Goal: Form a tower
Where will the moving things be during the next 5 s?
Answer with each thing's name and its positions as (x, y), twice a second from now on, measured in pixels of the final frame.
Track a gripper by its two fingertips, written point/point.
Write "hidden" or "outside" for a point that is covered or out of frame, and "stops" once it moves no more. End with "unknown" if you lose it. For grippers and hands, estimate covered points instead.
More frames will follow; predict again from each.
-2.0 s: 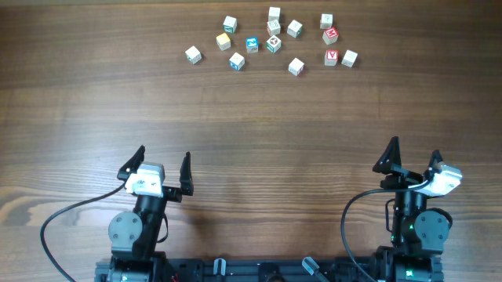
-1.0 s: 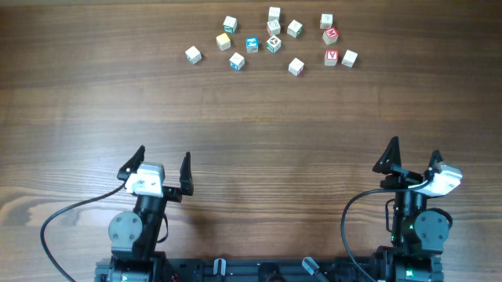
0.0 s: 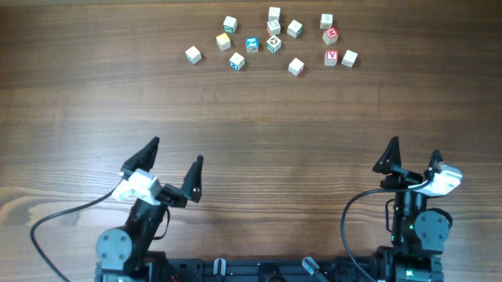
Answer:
robot's left gripper: (159, 138)/(200, 156) (178, 68)/(214, 80) (179, 75)/(209, 79) (163, 6)/(210, 2) (219, 56)/(246, 59) (232, 59)/(247, 62) (237, 73)/(243, 74) (277, 115)/(284, 116) (291, 139)/(298, 140) (299, 137)/(310, 139) (299, 134)/(316, 135)

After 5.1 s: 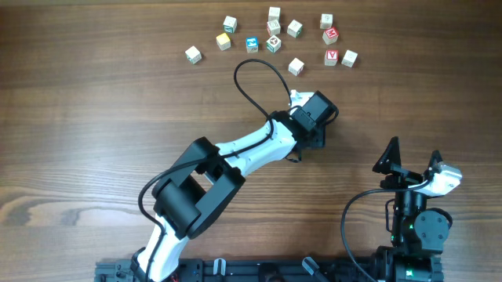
robot's left gripper: (296, 133)/(319, 133) (253, 9)/(293, 2) (246, 44)/(277, 39) (247, 44)/(273, 39) (245, 43)/(266, 35) (237, 25)/(243, 23) (292, 106)/(299, 106) (300, 118)/(307, 118) (309, 126)/(315, 126) (306, 122)/(314, 122) (304, 122)/(316, 122)

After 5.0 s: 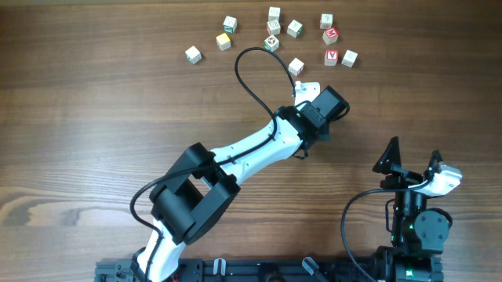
red letter A block: (331, 58) (331, 58) (331, 58) (331, 58) (331, 58) (331, 58) (331, 59) (330, 60) (335, 70) (344, 83) hidden
robot's left gripper: (304, 122)/(316, 122) (303, 118)/(320, 118) (206, 31)/(247, 21) (130, 76)/(177, 59) (106, 95)/(145, 66) (116, 137)/(162, 112) (124, 133)/(169, 108) stops
robot's right gripper: (395, 138)/(433, 151) (395, 138)/(433, 151) (395, 138)/(433, 150) (393, 136)/(403, 148) (374, 86)/(395, 104) (323, 37)/(357, 47) (309, 38)/(340, 46) (320, 57)/(330, 59) (343, 36)/(353, 39) (318, 91)/(328, 92) (311, 114)/(321, 115)

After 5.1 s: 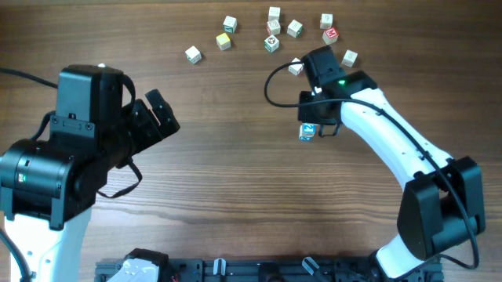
robot's right gripper: (308, 113)/(318, 114) (304, 118)/(314, 118) (304, 116)/(314, 117) (312, 58)/(324, 60) (312, 87)/(335, 87) (313, 98)/(333, 96) (318, 84)/(327, 83) (322, 22)/(331, 21) (345, 43)/(356, 43) (336, 79)/(345, 80) (359, 76)/(368, 78)

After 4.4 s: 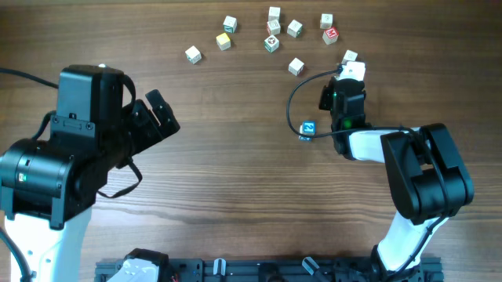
red letter A block: hidden hidden hidden hidden (355, 78) (356, 108) (356, 147) (348, 156) (346, 149) hidden hidden
robot's right gripper: (334, 79)/(343, 80) (354, 74)/(363, 76) (346, 84)/(360, 87) (352, 60)/(380, 66) (347, 63)/(368, 70) (353, 79)/(361, 82) (353, 153)/(362, 156) (331, 149)/(358, 158) (332, 125)/(366, 135) (332, 146)/(370, 151) (334, 150)/(359, 153)

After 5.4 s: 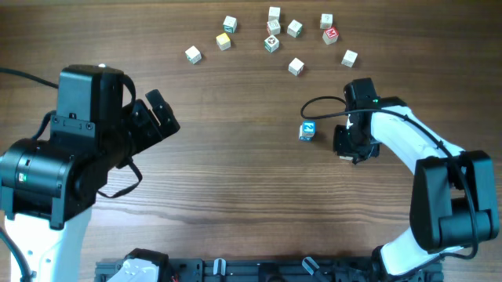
red letter A block: (346, 152) (320, 105) hidden hidden hidden hidden hidden hidden hidden hidden hidden
robot's right gripper: (342, 152)/(351, 153) (313, 106)/(322, 106) (305, 118)/(314, 118) (309, 120)/(319, 120) (306, 122)/(315, 122) (305, 122)/(316, 122) (291, 120)/(328, 122) (293, 132)/(324, 133) (294, 128)/(318, 129) (298, 130)/(313, 130) (300, 130)/(311, 131)

